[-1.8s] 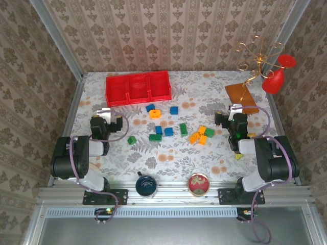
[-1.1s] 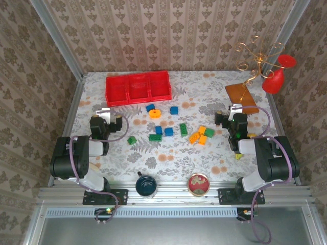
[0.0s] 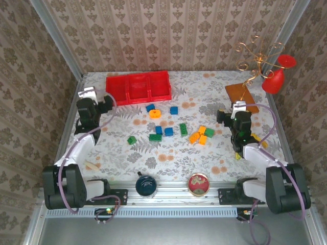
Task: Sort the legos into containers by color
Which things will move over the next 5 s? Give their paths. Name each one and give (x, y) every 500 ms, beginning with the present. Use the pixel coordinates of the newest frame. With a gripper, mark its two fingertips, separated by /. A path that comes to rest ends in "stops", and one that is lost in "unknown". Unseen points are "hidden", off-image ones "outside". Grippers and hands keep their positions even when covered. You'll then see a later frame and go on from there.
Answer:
red three-compartment tray: (138, 88) (138, 88) (138, 88) (145, 89) (162, 93) (172, 99) (173, 95) stops
blue brick: (150, 108) (150, 108) (150, 108) (150, 108) (151, 111) (151, 118) stops
rounded orange brick: (155, 114) (155, 114) (155, 114) (155, 114) (156, 116) (158, 122) stops
blue brick: (174, 110) (174, 110) (174, 110) (174, 110) (174, 112) (176, 119) stops
robot's left gripper: (87, 99)/(106, 95) (107, 88)/(124, 84) (120, 90)/(131, 88) (132, 93)/(137, 93) (151, 98)/(155, 98) (158, 103)/(162, 103) (159, 100)/(165, 99) (156, 89)/(168, 89) (133, 108)/(151, 108) (123, 133)/(141, 132) (121, 143)/(136, 145)
robot's right gripper: (222, 110)/(241, 111) (218, 110)/(238, 110) (216, 109)/(237, 110) (218, 108)/(239, 110) (221, 111)/(242, 114) (223, 112)/(245, 116) (224, 116)/(244, 121) (221, 118)/(241, 124) (212, 122)/(231, 127) stops

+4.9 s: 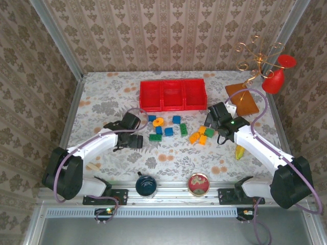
robot's left gripper: (121, 142)/(138, 143) (119, 142)/(133, 143) (120, 137)/(131, 135) (122, 136)/(127, 135) (131, 118)/(137, 118) (147, 93)/(152, 93) (145, 93)/(155, 94) (141, 110)/(158, 113) (145, 131)/(162, 135) (147, 136)/(161, 139) (149, 136)/(159, 138)

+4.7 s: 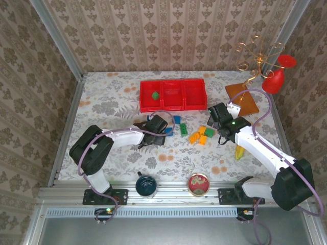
robot's left gripper: (149, 136)/(160, 138) (146, 132)/(157, 133) (142, 108)/(153, 109) (143, 94)/(153, 95) (146, 93)/(156, 94) (143, 92)/(159, 94) (132, 94)/(151, 94) (117, 115)/(135, 112) (113, 117)/(131, 112) stops
robot's right gripper: (216, 119)/(234, 127) (212, 121)/(230, 127) (210, 121)/(229, 127) (207, 122)/(226, 127) (203, 122)/(221, 127) (193, 121)/(211, 123) (179, 124)/(195, 124) (168, 131)/(180, 129) (164, 134)/(175, 132) stops

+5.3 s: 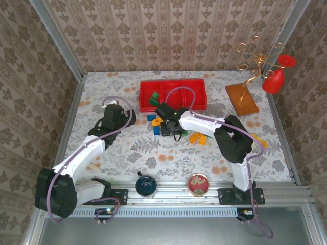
robot's right gripper: (167, 132)/(173, 131) (169, 109)/(177, 109) (171, 99)/(178, 98) (169, 99)/(179, 97) (174, 110)/(185, 109) (172, 122)/(186, 121) (168, 118)/(181, 118) (172, 119)/(183, 118) (174, 120)/(182, 120) (176, 121)/(181, 121) (174, 109)/(180, 108)

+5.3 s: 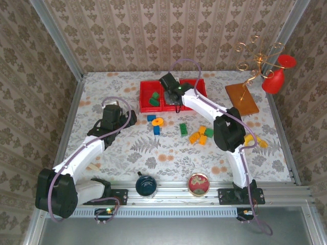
robot's right gripper: (172, 98)/(178, 97) (172, 92)/(180, 91) (176, 96)/(186, 95) (193, 121)/(204, 121) (201, 137)/(212, 138) (199, 137)/(210, 139) (201, 140)/(210, 142) (204, 142)/(210, 143) (203, 142)/(211, 143) (203, 142)/(212, 143) (205, 140)/(210, 141)

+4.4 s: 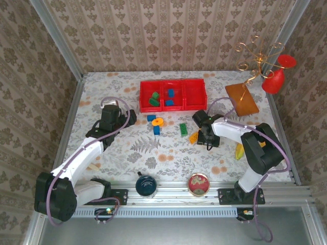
robot's right gripper: (203, 143)/(213, 144) (204, 141)/(210, 142) (206, 133)/(212, 134) (201, 113)/(207, 113) (195, 96)/(201, 96) (193, 97)/(198, 97) (191, 95)/(200, 95) (195, 95)/(204, 95) (203, 113)/(214, 114) (202, 123)/(214, 124) (199, 126)/(210, 127)

